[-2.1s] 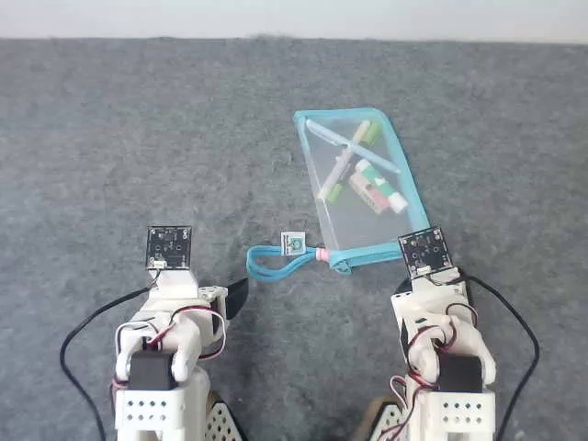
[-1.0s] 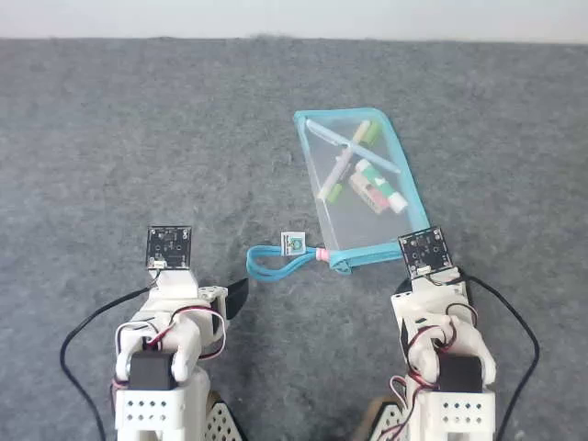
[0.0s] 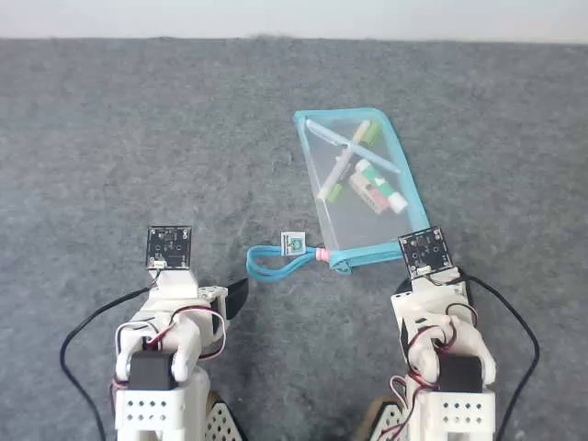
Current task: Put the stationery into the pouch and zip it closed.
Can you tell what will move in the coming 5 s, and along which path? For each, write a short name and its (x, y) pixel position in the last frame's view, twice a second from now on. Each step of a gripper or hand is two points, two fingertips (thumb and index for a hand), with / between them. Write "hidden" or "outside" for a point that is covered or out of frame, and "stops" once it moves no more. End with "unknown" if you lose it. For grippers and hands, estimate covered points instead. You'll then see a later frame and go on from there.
translucent zip pouch with blue trim: (362, 186) (362, 186) (362, 186) (362, 186) (362, 186) (313, 167) (189, 118) (66, 69) hidden hidden hidden
human hand: outside outside outside (85, 402)/(93, 350) (289, 288)/(307, 268) (267, 268)/(286, 263) outside outside outside outside outside

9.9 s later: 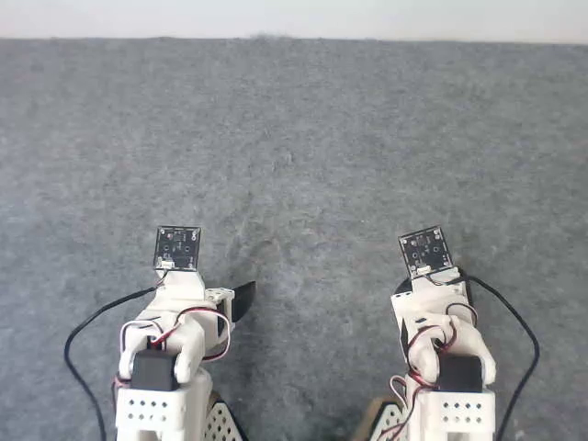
light blue pen: hidden hidden hidden hidden hidden hidden hidden hidden hidden (81, 276) (213, 293)
green and black marker: hidden hidden hidden hidden hidden hidden hidden hidden hidden (41, 262) (183, 286)
green and white glue stick: hidden hidden hidden hidden hidden hidden hidden hidden hidden (181, 278) (266, 289)
human hand: outside outside outside outside outside outside outside outside outside (153, 244)/(124, 197) (252, 269)/(206, 243)

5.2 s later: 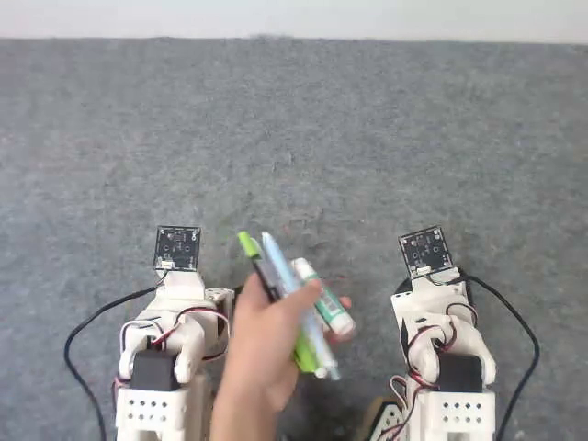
light blue pen: (300, 305) (320, 285) (340, 264) (356, 248) stops
green and black marker: (277, 302) (307, 301) (337, 299) (360, 298) stops
pale lavender pen: (290, 311) (315, 299) (340, 287) (360, 277) stops
green and white glue stick: (322, 297) (341, 280) (360, 263) (375, 250) stops
human hand: (318, 286)/(260, 274) (318, 272)/(284, 257) (319, 257)/(309, 240) (319, 246)/(328, 227) outside outside outside outside outside outside outside

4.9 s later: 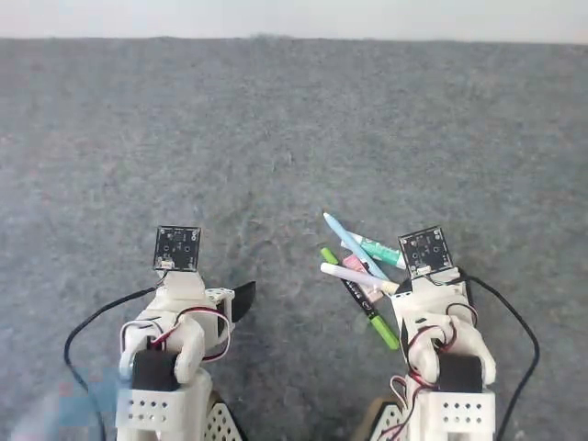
translucent zip pouch with blue trim: (64, 415) (172, 186) (280, 194) (271, 198) stops
light blue pen: (356, 248) (356, 248) (358, 255) (360, 265) (360, 265) (360, 265) (360, 265) (360, 265) (360, 265) hidden (360, 265)
green and black marker: (360, 298) (360, 298) (357, 301) (352, 307) stops
pale lavender pen: (360, 277) (360, 277) (366, 297) (376, 326) (376, 326) (376, 326) (376, 326) (376, 326) (376, 326) hidden hidden
left gripper: (194, 279)/(255, 281) (194, 279)/(255, 281) (194, 279)/(255, 281) (194, 279)/(255, 281) (194, 279)/(255, 281) (194, 279)/(255, 281) (187, 277)/(241, 279) (179, 275)/(224, 276) (170, 273)/(206, 273) stops
right gripper: (408, 277)/(419, 276) (408, 277)/(419, 276) (408, 277)/(419, 276) (408, 277)/(419, 276) (408, 277)/(419, 276) (406, 277)/(418, 275) (403, 275)/(425, 267) (399, 272)/(435, 256) (395, 269)/(444, 246) (330, 274)/(367, 252) (298, 304)/(326, 284)
human hand: outside (132, 298)/(97, 301) (208, 283)/(179, 244) (127, 299)/(103, 235) outside outside outside outside outside outside outside

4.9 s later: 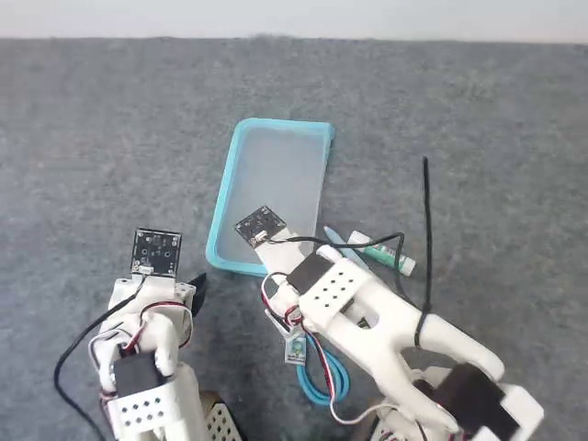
translucent zip pouch with blue trim: (271, 198) (271, 198) (271, 195) (273, 189) (278, 179) (293, 171) (308, 169) (313, 172) (310, 176) (305, 182) (305, 182)
light blue pen: (360, 265) (360, 265) hidden hidden hidden (365, 265) (369, 267) stops
right gripper: (297, 304)/(328, 282) (303, 304)/(318, 293) (319, 282)/(327, 278) (331, 268)/(338, 263) (345, 243)/(352, 239) (370, 220)/(378, 217) (395, 212)/(403, 210) (403, 218)/(411, 215) (397, 226)/(405, 223) (383, 236)/(391, 232) (384, 235)/(392, 232)

